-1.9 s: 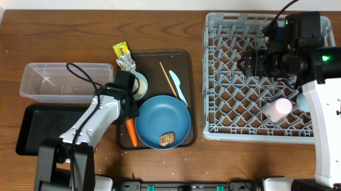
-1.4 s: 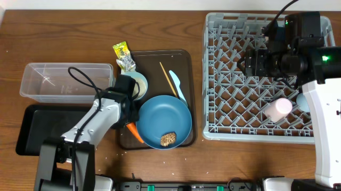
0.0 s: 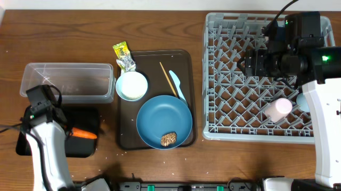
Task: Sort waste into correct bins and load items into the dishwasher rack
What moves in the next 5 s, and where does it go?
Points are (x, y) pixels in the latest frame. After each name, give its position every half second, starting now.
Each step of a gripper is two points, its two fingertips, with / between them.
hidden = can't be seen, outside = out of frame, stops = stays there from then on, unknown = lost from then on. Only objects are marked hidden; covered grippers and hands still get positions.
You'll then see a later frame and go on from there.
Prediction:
orange carrot: (82, 133) (86, 136) (87, 136) hidden hidden (80, 152) (80, 152) hidden (80, 152) stops
robot's left gripper: (65, 131)/(67, 125) (54, 133)/(68, 111) (99, 107)/(102, 105) (110, 128)/(111, 128) (93, 134)/(94, 134) (97, 125)/(103, 122) (126, 123)/(143, 121) (129, 126)/(141, 124) (167, 123)/(177, 127) (176, 136)/(186, 144) (175, 139)/(184, 149)

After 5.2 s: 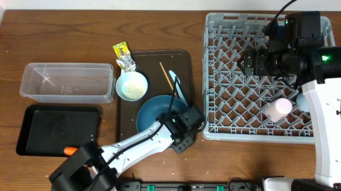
blue plate: (164, 122) (158, 114) (155, 109) (155, 109) (148, 106) (107, 95) (53, 101) (51, 100) (48, 98) (49, 100) (53, 99)
light blue bowl of rice: (132, 86) (131, 84) (130, 77) (130, 77) (130, 76) hidden (130, 76) stops
yellow and silver wrapper: (124, 56) (124, 55) (121, 52) (118, 50) stops
robot's left gripper: (175, 136)/(183, 145) (169, 123)/(178, 131) (170, 122)/(177, 128) (173, 127)/(174, 127) (180, 113)/(181, 113) (127, 86)/(128, 86) (76, 81)/(77, 81) (70, 81)/(70, 81) (68, 84)/(69, 83) (66, 89)/(66, 89) (67, 89)/(67, 88)

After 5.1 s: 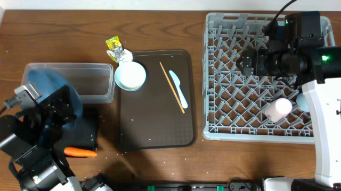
blue plate: (53, 99) (48, 100) (48, 103) (48, 105) (48, 108) (44, 133) (41, 116) (33, 98) (32, 94) (41, 95) (45, 102)
brown mushroom: hidden hidden hidden hidden (60, 126) (59, 145) hidden hidden hidden hidden hidden
robot's left gripper: (67, 87)/(67, 86) (61, 88)/(62, 87) (61, 88)/(61, 87) (53, 73)/(54, 73) (54, 91)/(55, 91) (43, 110)/(43, 109) (42, 92)/(43, 92) (37, 79)/(38, 79) (42, 83)/(43, 82) (45, 86)/(45, 85) (51, 87)/(52, 87)

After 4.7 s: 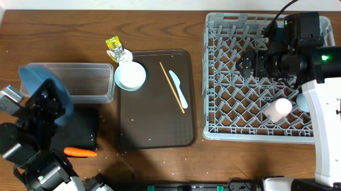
blue plate: (46, 95) (45, 107) (40, 102) (42, 97) (48, 95) (61, 80) (118, 90) (144, 108) (142, 114) (141, 114) (145, 107)
brown mushroom: hidden (54, 126) (53, 120) (55, 127) (58, 141) (61, 146) hidden (61, 146) stops
robot's left gripper: (50, 80)/(50, 80) (50, 90)/(50, 90) (46, 99)/(47, 98) (56, 88)/(57, 88) (52, 81)/(53, 81) (72, 73)/(72, 73) (130, 83)/(131, 83) (163, 110)/(164, 110) (164, 122)/(165, 122) (161, 128)/(161, 129) (166, 116)/(167, 116)
robot's right gripper: (238, 65)/(265, 66) (237, 67)/(266, 68) (238, 67)/(266, 68) (237, 66)/(265, 68) (237, 66)/(266, 68) (237, 65)/(265, 67) (233, 62)/(260, 63) (233, 57)/(259, 58) stops

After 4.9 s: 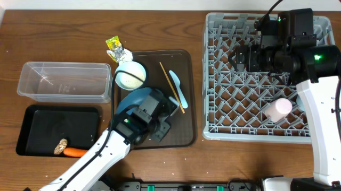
blue plate: (142, 113) (157, 81) (163, 86) (162, 94) (159, 102) (156, 109) (153, 119) (160, 118) (163, 115) stops
robot's left gripper: (163, 122)/(164, 123) (175, 92)/(176, 92) (182, 99)/(182, 100) (177, 108)/(178, 109) (177, 105)/(177, 106) (175, 95)/(175, 96) (158, 97)/(163, 102) (126, 90)/(143, 92) (117, 91)/(134, 91) (116, 91)/(136, 91) (99, 91)/(130, 86)
robot's right gripper: (230, 58)/(256, 58) (249, 52)/(276, 57) (224, 60)/(246, 61) (189, 70)/(205, 66) (178, 78)/(186, 75) (181, 74)/(181, 74) (180, 82)/(185, 80) (167, 102)/(175, 97) (173, 105)/(180, 100) (176, 95)/(186, 87) (182, 99)/(183, 99)

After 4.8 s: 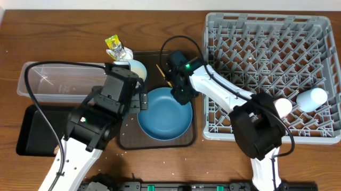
blue plate: (165, 114) (164, 115) (163, 116) (163, 116) (164, 115) (165, 114) (165, 114) (159, 117) (157, 111) (173, 86) (236, 59)
robot's left gripper: (110, 91)/(141, 90) (67, 98)/(95, 82) (51, 107)/(76, 87) stops
robot's right gripper: (181, 100)/(186, 97) (183, 101)/(183, 101) (185, 73)/(187, 72) (178, 98)/(183, 94) (175, 102)/(178, 99) (173, 98)/(177, 93) (178, 98)/(182, 93) (174, 99)/(174, 99) (170, 100)/(170, 100) (193, 69)/(193, 69) (279, 55)/(279, 55)

